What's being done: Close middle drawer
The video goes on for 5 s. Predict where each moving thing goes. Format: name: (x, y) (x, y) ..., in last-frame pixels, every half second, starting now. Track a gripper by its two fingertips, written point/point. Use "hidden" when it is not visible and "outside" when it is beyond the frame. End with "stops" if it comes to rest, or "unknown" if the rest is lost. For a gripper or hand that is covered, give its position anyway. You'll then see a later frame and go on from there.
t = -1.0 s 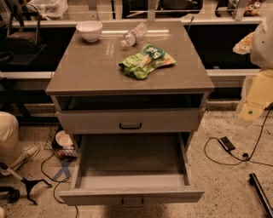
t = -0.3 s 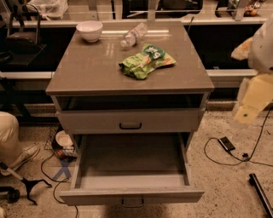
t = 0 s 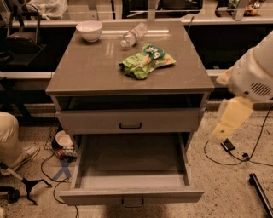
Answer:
gray drawer with black handle: (132, 169) (132, 169) (132, 169) (132, 169) (132, 169) (132, 169) (132, 169) (132, 169) (132, 169) (132, 163) (132, 161)
robot gripper with yellow fingers: (215, 142)/(212, 133) (177, 170)/(174, 164) (164, 182)/(161, 176) (163, 197)/(160, 192) (165, 209)/(163, 204) (168, 216)/(166, 212) (168, 216)/(165, 216) (167, 216)/(164, 216) (166, 216)/(164, 212) (170, 207)/(168, 202) (171, 208)/(168, 203)

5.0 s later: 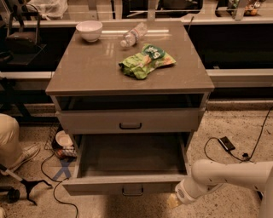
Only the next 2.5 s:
gray drawer with black handle: (132, 161) (132, 159) (132, 154) (132, 147) (132, 138) (132, 136)
robot gripper with yellow fingers: (171, 208)/(168, 203) (171, 198)/(169, 193) (171, 195)/(169, 190) (162, 176)/(161, 172) (156, 165)/(154, 161) (153, 159)/(152, 155)

